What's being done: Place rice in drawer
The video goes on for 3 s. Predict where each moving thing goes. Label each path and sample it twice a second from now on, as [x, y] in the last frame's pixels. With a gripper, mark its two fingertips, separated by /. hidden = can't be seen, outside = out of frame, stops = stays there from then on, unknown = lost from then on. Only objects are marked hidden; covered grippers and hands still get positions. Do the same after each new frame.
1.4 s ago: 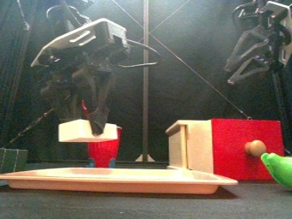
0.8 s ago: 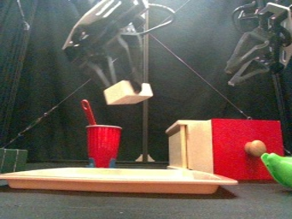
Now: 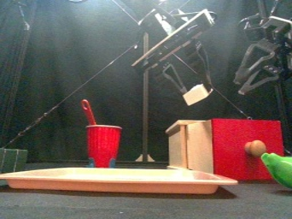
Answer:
cream-white rice block: [196, 95] [204, 102] [211, 110] [215, 112] hidden hidden hidden
left gripper: [187, 96]/[212, 90] [194, 104]/[218, 99] [202, 112]/[225, 107] [205, 114]/[228, 109] [205, 118]/[231, 111] [205, 119]/[233, 110] [205, 119]/[233, 110]

